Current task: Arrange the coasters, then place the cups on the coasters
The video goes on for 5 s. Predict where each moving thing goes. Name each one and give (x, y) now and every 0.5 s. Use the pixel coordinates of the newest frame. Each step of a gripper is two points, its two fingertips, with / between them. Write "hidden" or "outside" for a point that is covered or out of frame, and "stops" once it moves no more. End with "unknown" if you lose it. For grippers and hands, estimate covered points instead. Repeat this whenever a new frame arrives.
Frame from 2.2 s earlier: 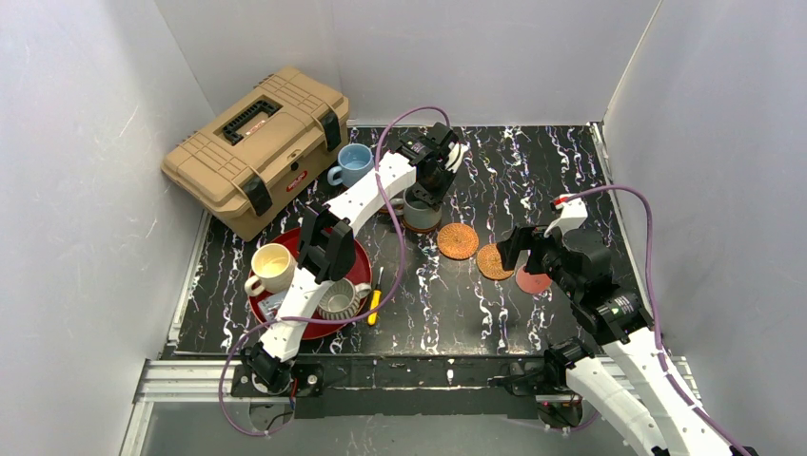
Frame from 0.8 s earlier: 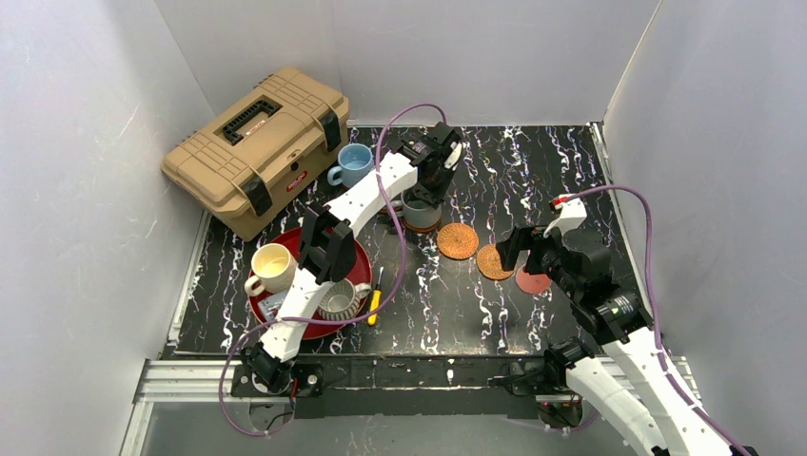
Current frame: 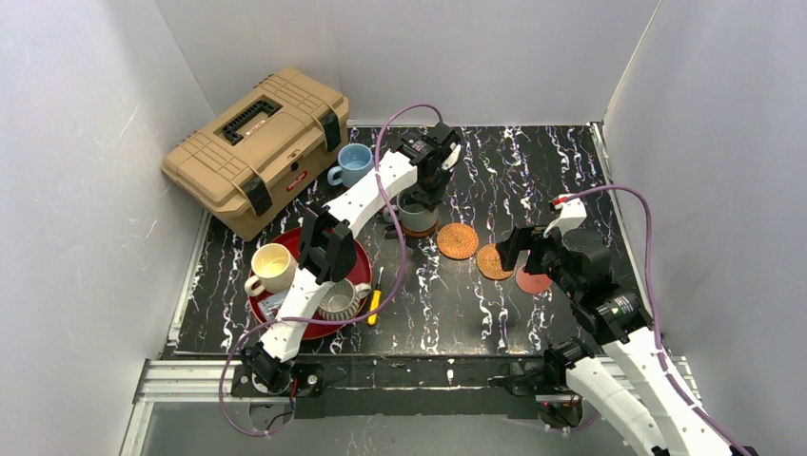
robot's left gripper: (427, 207)/(429, 209) (420, 206)/(430, 212) (415, 192)/(436, 203) (397, 198)/(422, 211) (385, 196)/(404, 211) (385, 200)/(402, 216) (386, 198)/(402, 215) (387, 201)/(404, 219) (388, 205)/(404, 223) (388, 209)/(403, 226) (378, 203)/(397, 221)

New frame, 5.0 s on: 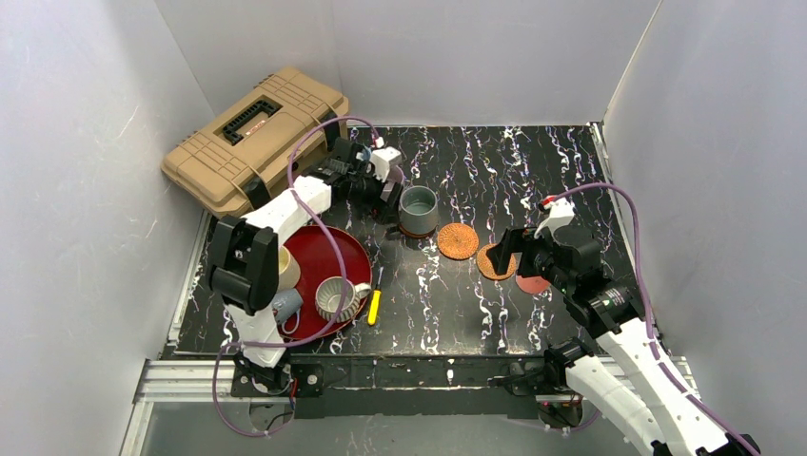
cream yellow mug: (271, 268) (273, 269) (274, 271) (277, 270) (294, 262) (327, 248) (327, 249) (326, 247) (322, 246) (323, 245) (326, 240)
robot's left gripper: (377, 203)/(397, 221) (318, 203)/(351, 214) (269, 265)/(306, 259) (281, 262)/(299, 261) (308, 253)/(310, 253) (340, 242)/(342, 242) (319, 227)/(345, 233) (308, 229)/(328, 231) (307, 235)/(323, 236) (298, 235)/(317, 236) (307, 239)/(309, 239)

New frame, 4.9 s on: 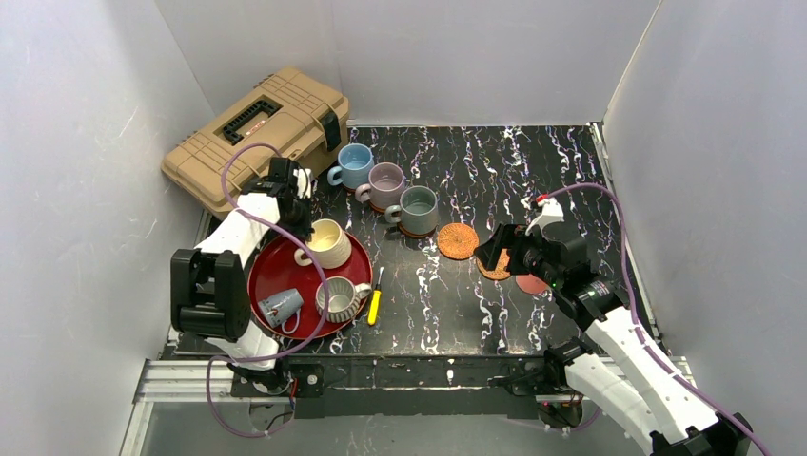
cream yellow mug: (327, 243) (323, 221) (363, 242) (379, 255) (386, 262) (393, 270) (421, 264) (473, 241) (462, 238) (456, 236) (455, 236)
robot's left gripper: (307, 239)/(309, 239) (300, 218)/(302, 218) (342, 235)/(344, 236) (366, 255)/(368, 256) (371, 258)/(373, 258) (374, 260)/(377, 260) (363, 250)/(394, 255) (307, 217)/(347, 224) (290, 222)/(330, 232) stops
robot's right gripper: (476, 248)/(507, 249) (475, 246)/(506, 248) (454, 230)/(489, 233) (400, 250)/(432, 244) (407, 253)/(424, 250) (413, 254)/(417, 253) (443, 253)/(443, 253) (501, 231)/(502, 231) (487, 228)/(487, 228) (479, 224)/(479, 224) (478, 224)/(478, 224)

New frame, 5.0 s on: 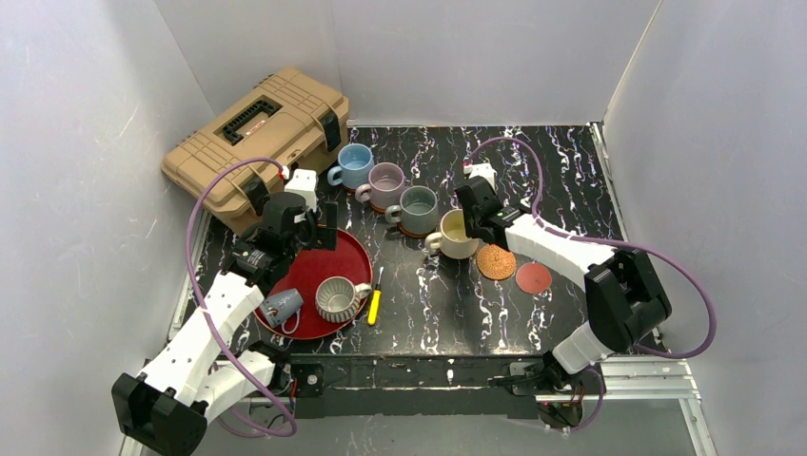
robot's left gripper: (290, 220)/(330, 229) (290, 220)/(330, 229) (290, 220)/(330, 229) (290, 220)/(330, 230) (290, 220)/(330, 230) (290, 220)/(330, 230) (301, 232)/(339, 240) (304, 259)/(337, 275) (316, 264)/(342, 286) (332, 280)/(336, 284) (314, 274)/(316, 275)
robot's right gripper: (478, 224)/(478, 224) (479, 226)/(479, 225) (479, 225)/(480, 225) (479, 225)/(479, 225) (474, 224)/(483, 224) (468, 225)/(490, 223) (461, 216)/(497, 213) (487, 207)/(521, 210) stops

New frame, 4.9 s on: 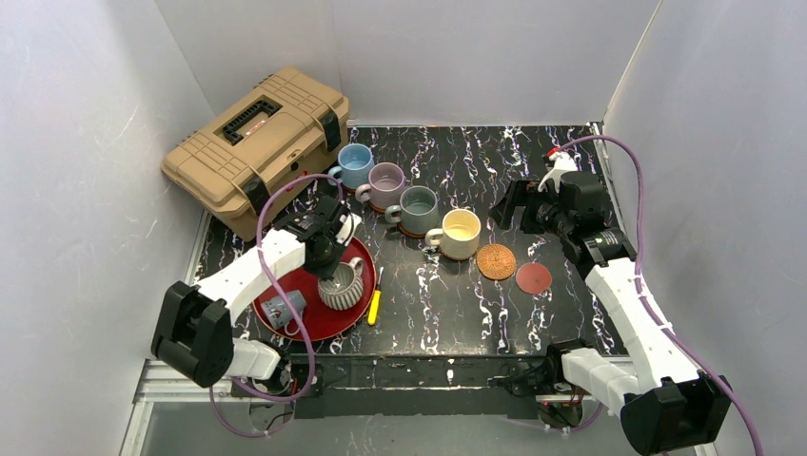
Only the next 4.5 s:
robot's left gripper: (321, 275)/(322, 276) (315, 275)/(317, 275) (310, 281)/(322, 283) (317, 257)/(342, 261) (329, 253)/(352, 261) (338, 260)/(342, 262) (336, 261)/(341, 261) (333, 266)/(339, 265) (324, 269)/(330, 268) (323, 268)/(328, 266)
robot's right gripper: (491, 211)/(523, 212) (492, 211)/(524, 214) (493, 215)/(525, 218) (493, 215)/(525, 218) (492, 219)/(524, 221) (492, 222)/(524, 225) (440, 245)/(474, 240) (378, 272)/(407, 264) (356, 284)/(381, 276) (348, 281)/(375, 273)

